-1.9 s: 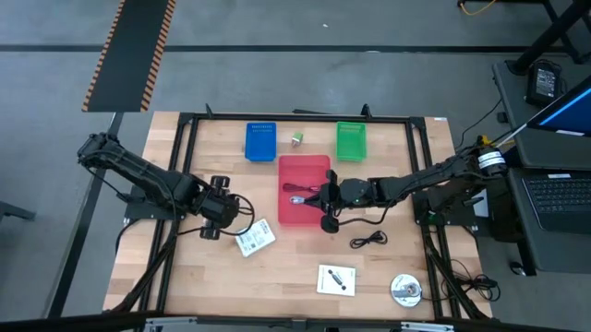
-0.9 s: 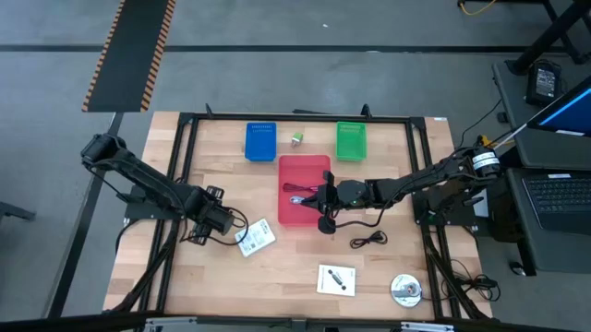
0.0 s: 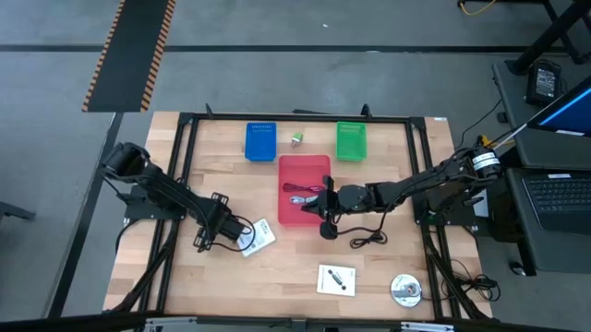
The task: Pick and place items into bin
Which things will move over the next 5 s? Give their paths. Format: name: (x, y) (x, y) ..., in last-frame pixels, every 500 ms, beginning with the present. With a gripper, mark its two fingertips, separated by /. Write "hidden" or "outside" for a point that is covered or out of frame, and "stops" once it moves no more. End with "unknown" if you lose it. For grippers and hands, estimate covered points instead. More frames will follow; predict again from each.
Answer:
pale pink charger: hidden hidden hidden hidden (255, 218) (260, 211) (260, 177) (254, 144) (254, 132) (260, 128) hidden
robot's left gripper: (215, 217)/(210, 229) (213, 218)/(209, 229) (225, 216)/(222, 227) (250, 214)/(247, 226) (261, 212)/(258, 225) (266, 206)/(264, 218) (265, 171)/(267, 183) (255, 137)/(261, 146) (254, 127)/(261, 135) (257, 122)/(263, 130) (261, 129)/(266, 138)
robot's right gripper: (302, 209)/(302, 209) (302, 209)/(302, 209) (302, 209)/(302, 209) (303, 211)/(303, 211) (305, 220)/(305, 220) (305, 222)/(305, 222) (305, 221)/(305, 221) (303, 209)/(303, 208) (302, 196)/(302, 196) (303, 188)/(304, 188) (305, 188)/(305, 187)

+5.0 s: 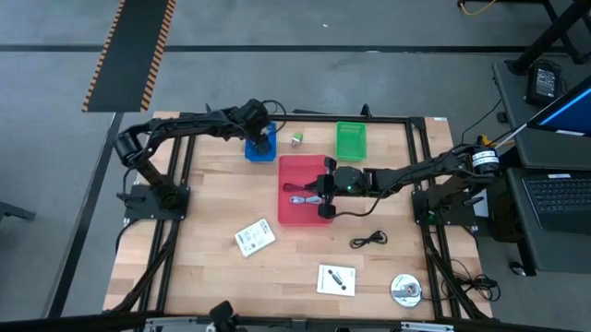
robot's left gripper: (261, 129)/(266, 138) (261, 137)/(267, 146) (261, 136)/(266, 146) (265, 130)/(269, 140) (265, 132)/(266, 135) (262, 175)/(262, 175) (263, 230)/(263, 230) (250, 250)/(250, 250) (236, 239)/(236, 240) (235, 240)/(235, 240) (237, 235)/(237, 235)
robot's right gripper: (305, 188)/(305, 187) (305, 188)/(305, 187) (305, 188)/(305, 187) (305, 188)/(305, 187) (304, 188)/(304, 187) (302, 201)/(302, 200) (303, 227)/(303, 226) (300, 238)/(300, 238) (284, 252)/(284, 251) (281, 260)/(278, 250) (282, 254)/(279, 242)

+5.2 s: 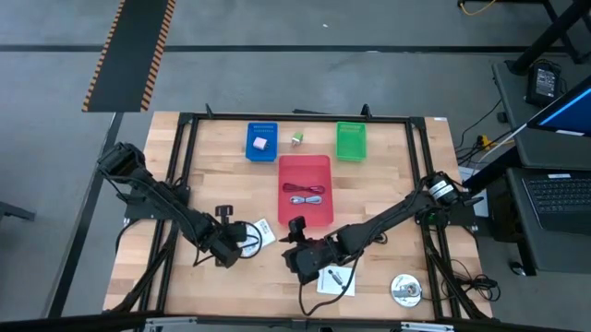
robot's right gripper: (283, 254)/(280, 242) (283, 254)/(280, 242) (283, 254)/(280, 242) (282, 254)/(280, 242) (276, 256)/(273, 245) (271, 252)/(268, 243) (272, 246)/(269, 237) (273, 244)/(270, 235) (273, 240)/(270, 233) (269, 240)/(268, 239) (269, 245)/(268, 245)

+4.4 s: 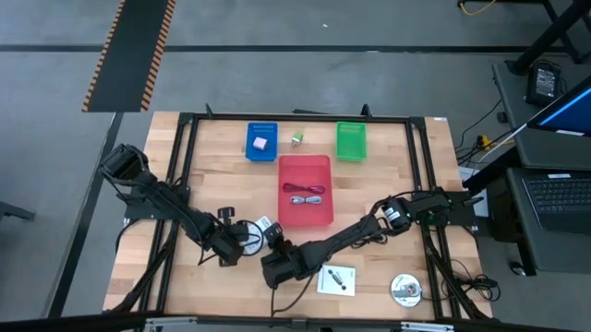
white printed box: (257, 234) (256, 242) (262, 236) (281, 209) (300, 183) (320, 163) (339, 143) (350, 127) (352, 123) (350, 132) (352, 137)
robot's left gripper: (237, 238)/(237, 238) (238, 241)/(238, 242) (238, 239)/(238, 239) (241, 234)/(241, 234) (250, 235)/(250, 236) (256, 221)/(256, 221) (266, 206)/(266, 206) (266, 205)/(266, 205) (266, 205)/(266, 205) (266, 206)/(266, 206) (266, 210)/(266, 210)
robot's right gripper: (269, 240)/(268, 239) (268, 243)/(268, 243) (266, 252)/(266, 252) (288, 228)/(288, 227) (310, 194)/(310, 193) (333, 174)/(334, 174) (346, 154)/(346, 154) (347, 140)/(348, 140) (350, 130)/(350, 130) (343, 140)/(344, 140) (347, 140)/(348, 140)

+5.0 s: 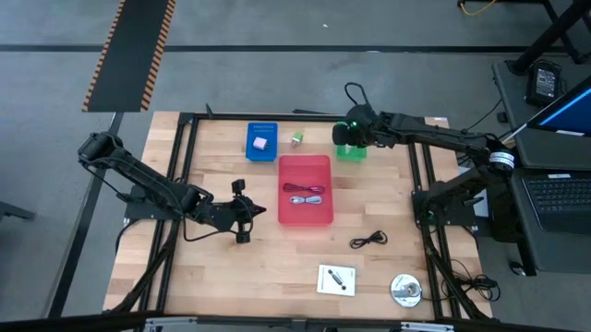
white printed box: (352, 137) (351, 140) (350, 142) (349, 142) (350, 144) (350, 147) stops
robot's left gripper: (266, 210)/(266, 210) (266, 210)/(266, 210) (266, 210)/(266, 210) (266, 210)/(266, 210) (266, 210)/(266, 210) (266, 210)/(266, 210) (266, 210)/(266, 210) (266, 212)/(266, 213) (267, 208)/(267, 208) (273, 200)/(273, 200) (274, 189)/(274, 190)
robot's right gripper: (347, 140)/(348, 140) (346, 142)/(346, 142) (343, 145)/(343, 145) (343, 145)/(344, 145) (344, 146)/(346, 146) (348, 145)/(353, 145) (350, 135)/(356, 134) (337, 130)/(340, 128) (341, 162)/(342, 162) (359, 197)/(359, 197) (365, 215)/(365, 215)

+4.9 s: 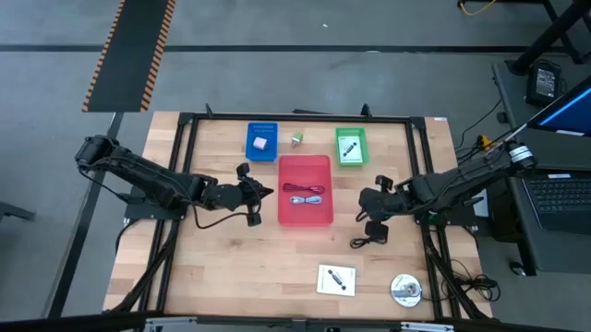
black coiled cable: (368, 240) (368, 240) (368, 240) (368, 240) (368, 240) (368, 240) (368, 239) (368, 239) (363, 231) (356, 220) (351, 208)
robot's right gripper: (363, 210)/(363, 210) (374, 233)/(374, 233) (376, 239)/(376, 239) (371, 242)/(372, 235) (367, 246)/(369, 235) (368, 246)/(370, 236) (368, 244)/(370, 237) (368, 242)/(368, 240) (359, 234)/(360, 233) (352, 213)/(352, 213) (347, 206)/(347, 206)

